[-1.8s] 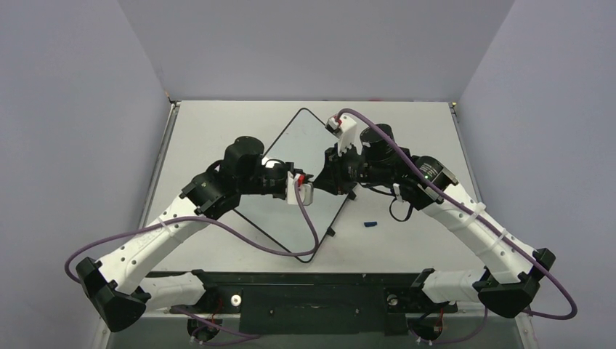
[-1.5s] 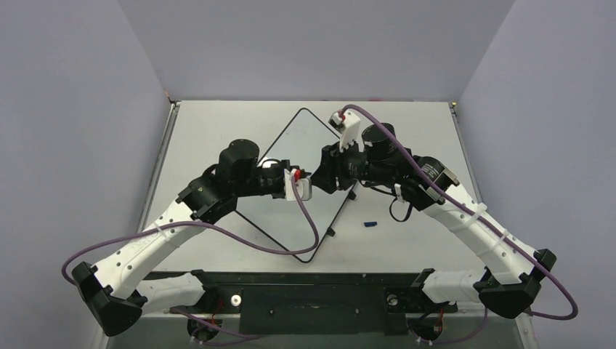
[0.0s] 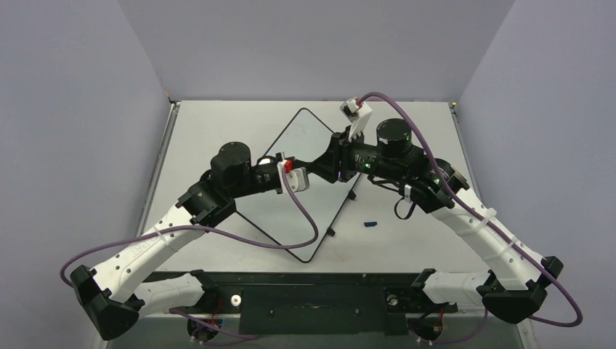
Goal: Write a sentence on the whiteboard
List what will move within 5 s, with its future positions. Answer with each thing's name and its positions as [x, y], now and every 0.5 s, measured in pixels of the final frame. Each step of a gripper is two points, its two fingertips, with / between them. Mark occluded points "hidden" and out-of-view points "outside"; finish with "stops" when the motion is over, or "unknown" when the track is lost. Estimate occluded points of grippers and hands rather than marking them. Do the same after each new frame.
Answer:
blue marker pen: [313, 169] [312, 170] [312, 171] [316, 165] [321, 159] [317, 164] [310, 172] [303, 181] [299, 183] [287, 186] [275, 189]
robot's left gripper: [315, 164]/[315, 167] [313, 165]/[313, 168] [311, 165]/[312, 168] [309, 159]/[312, 170] [278, 145]/[291, 162] [237, 144]/[250, 146] [236, 167]/[243, 164] [248, 168]/[251, 166] [252, 170]/[256, 168] [259, 171]/[260, 171] [261, 172]/[262, 171]
robot's right gripper: [308, 167]/[314, 163] [306, 169]/[313, 165] [307, 171]/[311, 168] [307, 169]/[310, 167] [318, 158]/[321, 156] [319, 160]/[321, 158] [314, 171]/[316, 169] [300, 181]/[302, 179] [296, 184]/[299, 182] [284, 187]/[286, 185] [269, 192]/[271, 190]

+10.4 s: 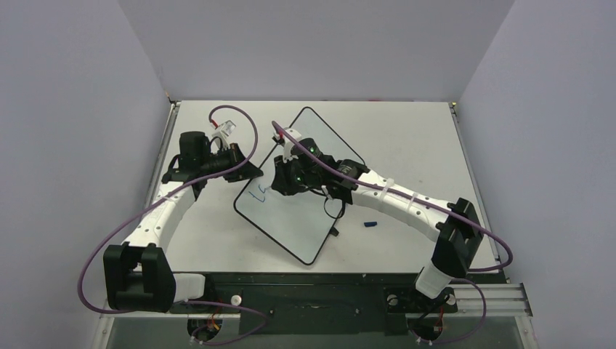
blue marker pen: [277, 185] [274, 181] [273, 180] [276, 178] [279, 175] [278, 175] [277, 175] [279, 177] [281, 178] [281, 175] [278, 168]
robot's right gripper: [273, 186]/[276, 185] [269, 181]/[272, 180] [268, 182]/[271, 181] [270, 182]/[272, 180] [276, 177]/[278, 175] [275, 177]/[277, 176] [273, 177]/[276, 176] [275, 179]/[277, 178] [278, 181]/[281, 180] [276, 173]/[279, 172] [274, 168]/[277, 167]

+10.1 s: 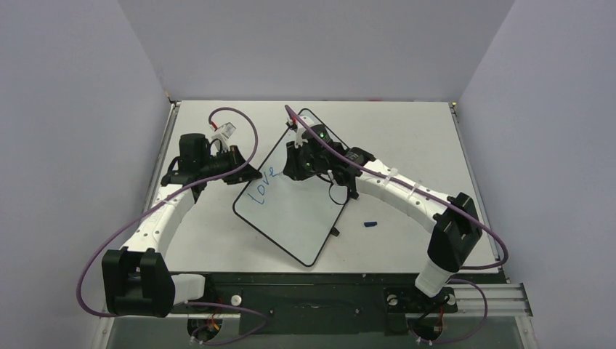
blue marker pen: [288, 171] [294, 162] [312, 152] [311, 162] [295, 152] [295, 153] [297, 155] [297, 153] [298, 148] stops
robot's right gripper: [286, 171]/[288, 170] [290, 164]/[293, 163] [310, 153]/[313, 152] [308, 163]/[311, 162] [291, 153]/[294, 152] [291, 154]/[294, 153] [294, 158]/[297, 157] [293, 155]/[296, 154] [293, 148]/[296, 148] [298, 153]/[301, 152] [296, 149]/[299, 148]

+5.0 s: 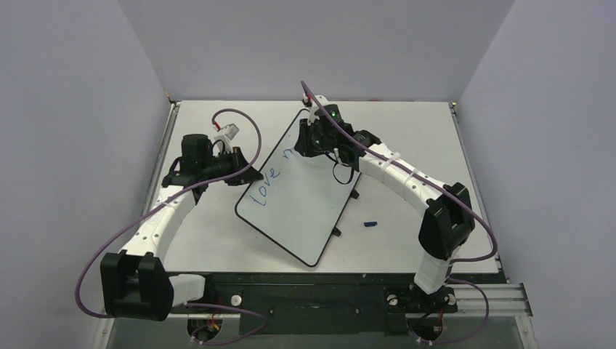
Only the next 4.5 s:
blue marker pen: [299, 147] [303, 145] [307, 143] [311, 139] [314, 127] [309, 132] [304, 136] stops
robot's right gripper: [296, 148]/[298, 148] [299, 142]/[302, 142] [304, 146]/[307, 146] [308, 139]/[311, 138] [309, 130]/[312, 130] [306, 134]/[309, 134] [298, 139]/[301, 139] [304, 143]/[306, 143] [302, 136]/[305, 135] [304, 141]/[307, 140]

